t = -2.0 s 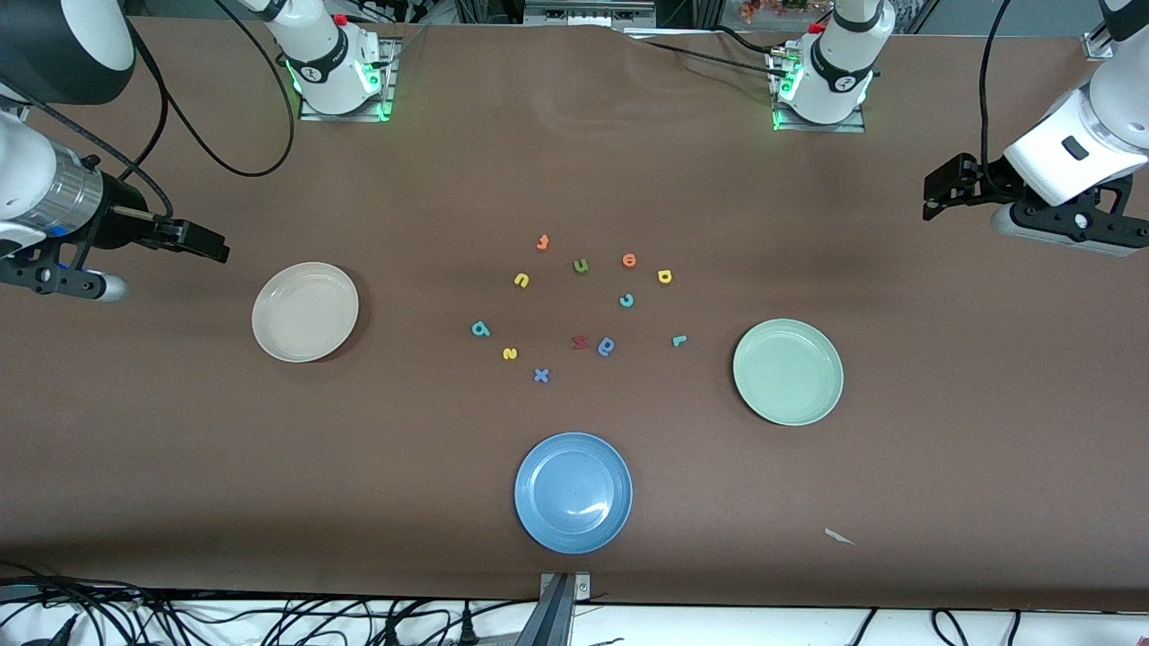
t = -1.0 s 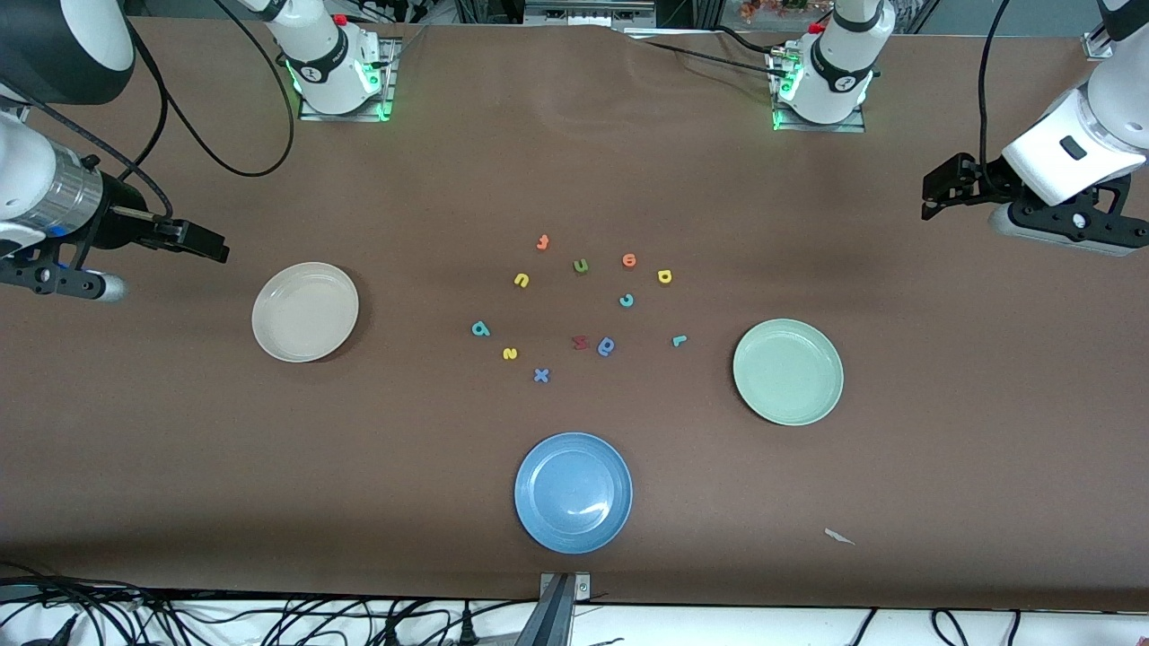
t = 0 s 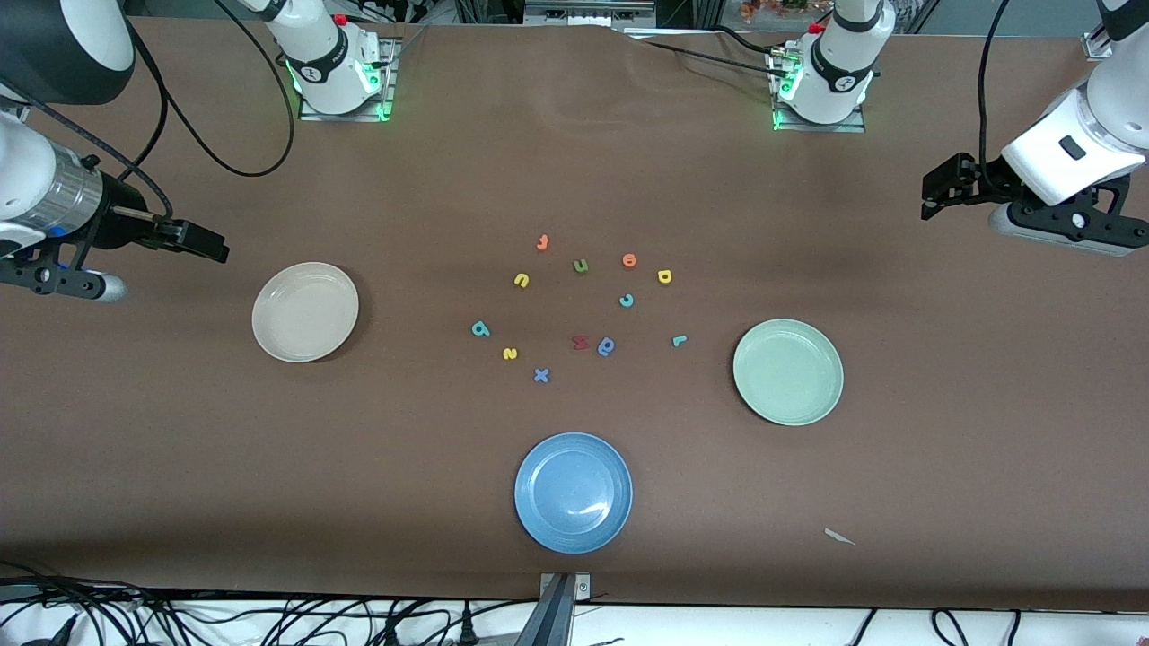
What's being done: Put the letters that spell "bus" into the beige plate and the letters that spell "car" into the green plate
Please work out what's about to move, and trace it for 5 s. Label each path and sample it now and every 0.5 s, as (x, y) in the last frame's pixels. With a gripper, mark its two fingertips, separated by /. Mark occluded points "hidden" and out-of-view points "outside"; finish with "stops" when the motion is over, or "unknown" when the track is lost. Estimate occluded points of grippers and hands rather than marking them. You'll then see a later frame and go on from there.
robot's left gripper: (926, 213)/(998, 227) (926, 213)/(998, 227) (922, 212)/(994, 227) (836, 220)/(900, 245) (741, 296)/(793, 323) (677, 315)/(721, 341) (679, 318)/(722, 344) (670, 316)/(717, 342) (678, 318)/(724, 344) (669, 316)/(713, 341) (652, 314)/(687, 337)
robot's right gripper: (163, 244)/(224, 256) (163, 244)/(224, 256) (162, 244)/(224, 256) (174, 246)/(236, 258) (263, 264)/(319, 282) (390, 266)/(436, 291) (455, 272)/(493, 299) (478, 271)/(517, 294) (488, 276)/(527, 296) (497, 279)/(535, 297) (508, 280)/(534, 293)

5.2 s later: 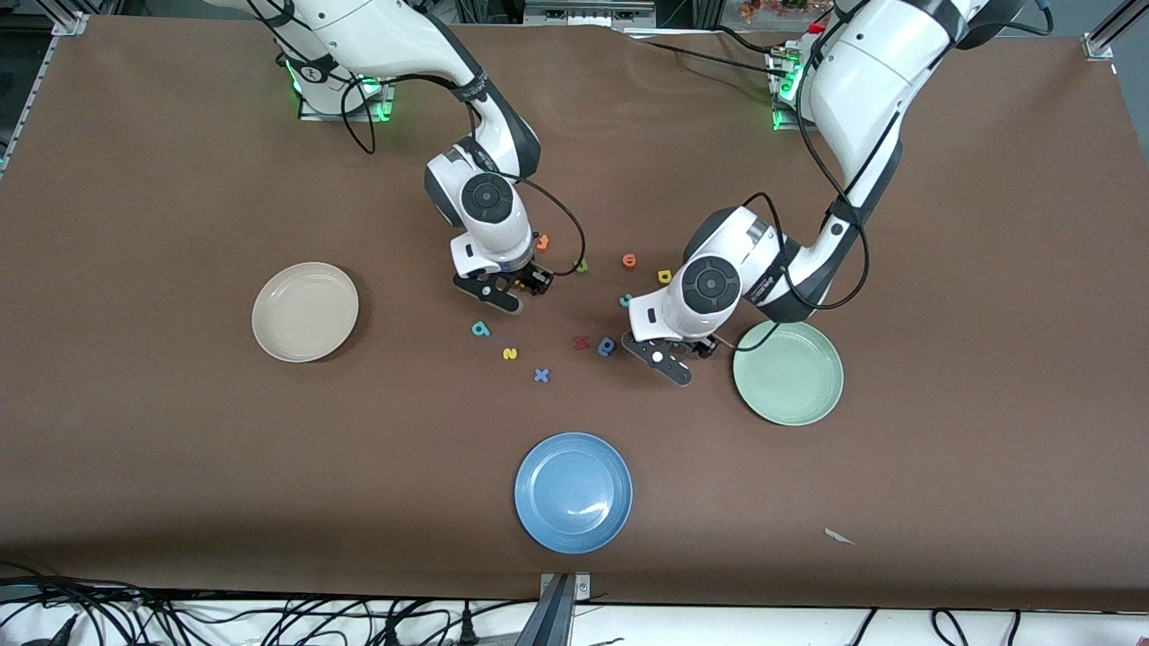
robot's left gripper: (655, 323)/(688, 346) (655, 327)/(684, 348) (669, 335)/(682, 345) (685, 340)/(692, 344) (747, 353)/(755, 357) (740, 357)/(767, 370) (678, 343)/(726, 359) (602, 292)/(645, 307) (617, 296)/(642, 305) (620, 299)/(632, 304) (649, 323)/(661, 328)
robot's right gripper: (512, 281)/(534, 291) (515, 282)/(532, 290) (517, 282)/(528, 288) (463, 291)/(475, 295) (354, 294)/(367, 295) (289, 298)/(302, 297) (275, 300)/(315, 298) (341, 301)/(390, 301) (417, 323)/(465, 326) (442, 331)/(488, 333) (450, 330)/(496, 331)

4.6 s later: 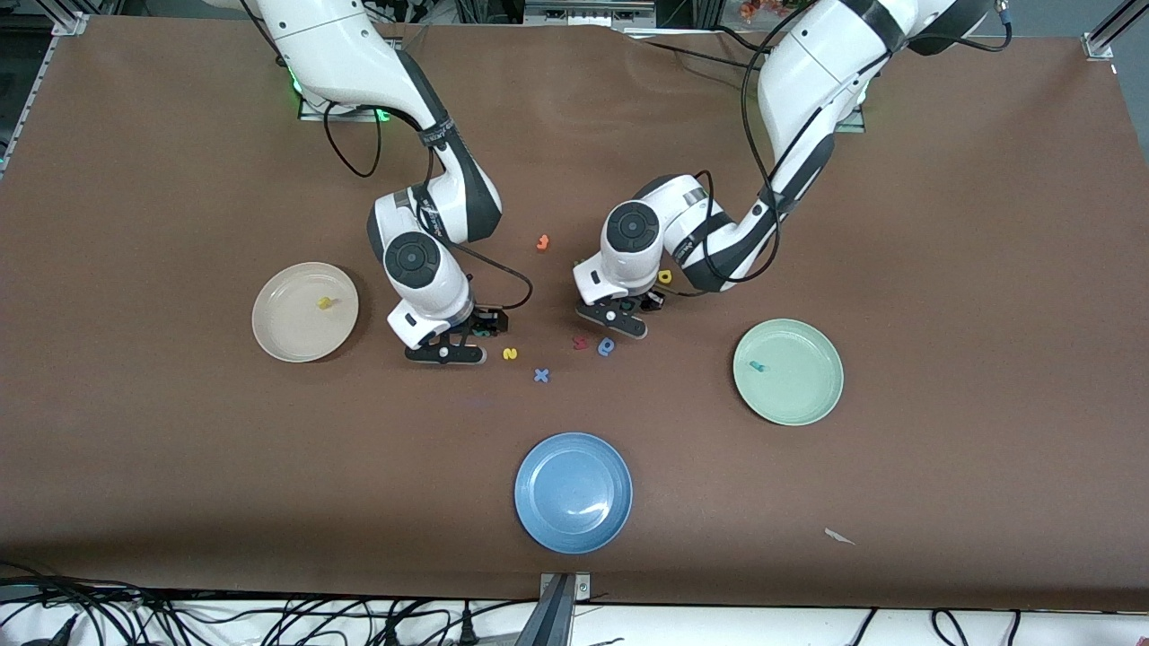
teal letter b: (479, 328) hidden hidden hidden hidden hidden hidden hidden hidden hidden (305, 305)
robot's left gripper: (621, 301)/(633, 306) (672, 336)/(685, 341) (753, 370)/(766, 377) (737, 356)/(773, 377) (671, 301)/(717, 315) (647, 275)/(688, 282) (648, 269)/(676, 273) (658, 275)/(674, 277) (658, 277)/(670, 278) (686, 291)/(699, 293) (758, 331)/(771, 335)
robot's right gripper: (447, 330)/(493, 332) (451, 332)/(496, 333) (459, 337)/(496, 338) (464, 333)/(495, 334) (467, 334)/(491, 335) (472, 334)/(489, 336) (471, 334)/(488, 335) (415, 341)/(432, 342) (340, 322)/(358, 320) (288, 306)/(308, 302) (303, 313)/(350, 311)

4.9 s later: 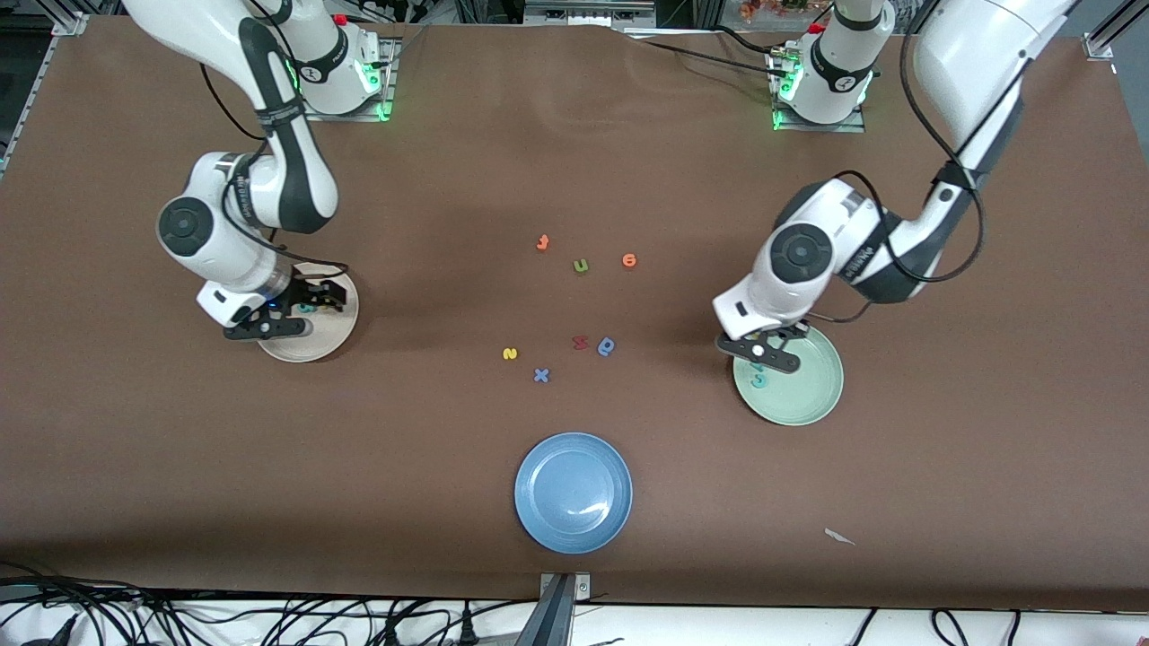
yellow letter s: (510, 353) (510, 353) (510, 353) (510, 353) (510, 353) (510, 353) (510, 353) (510, 353) hidden hidden (327, 330)
robot's left gripper: (751, 328)/(764, 332) (765, 338)/(778, 343) (771, 348)/(802, 362) (776, 345)/(828, 364) (843, 342)/(909, 355) (895, 313)/(971, 323) (914, 257)/(987, 265) (908, 238)/(980, 248) (899, 237)/(971, 247) (898, 232)/(969, 243) (904, 229)/(977, 240)
robot's right gripper: (292, 312)/(338, 308) (370, 329)/(417, 331) (437, 350)/(484, 358) (465, 350)/(510, 360) (481, 344)/(525, 353) (488, 347)/(523, 354) (494, 348)/(517, 353) (498, 349)/(511, 352) (493, 349)/(506, 351) (418, 356)/(433, 357) (322, 325)/(336, 324)

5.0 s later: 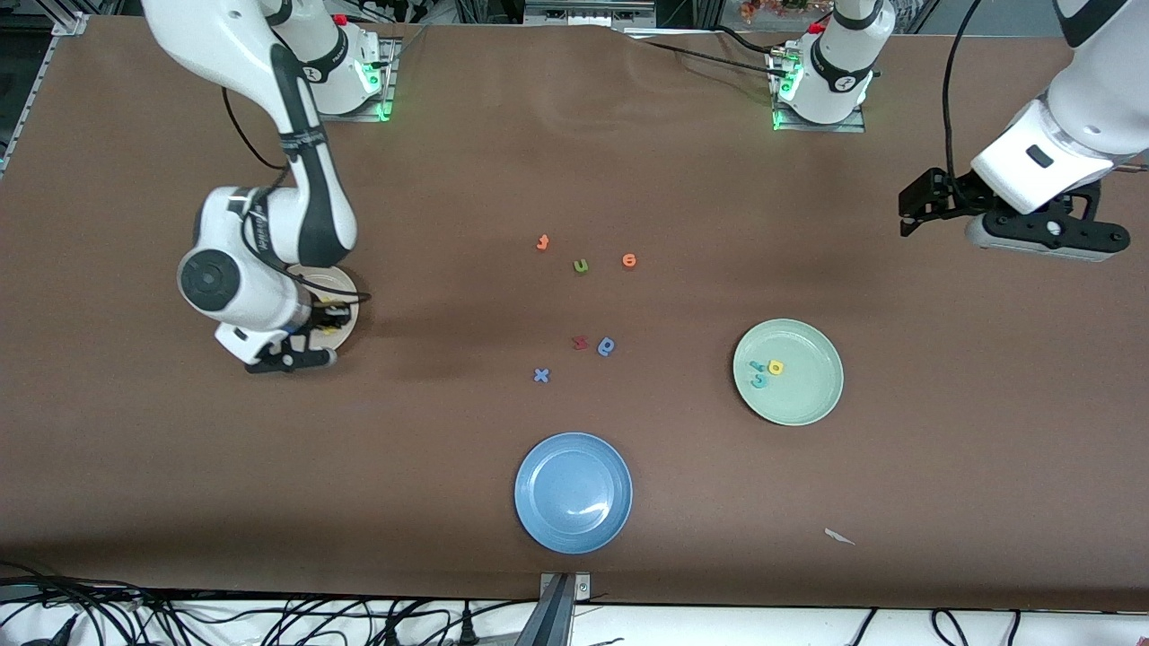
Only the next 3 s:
yellow letter s: (327, 330) (300, 321) (288, 321) stops
robot's right gripper: (322, 325)/(336, 324) (281, 310)/(302, 307) (252, 307)/(302, 302) (246, 296)/(298, 296) (196, 261)/(254, 260) (152, 206)/(217, 205) (146, 200)/(212, 200)

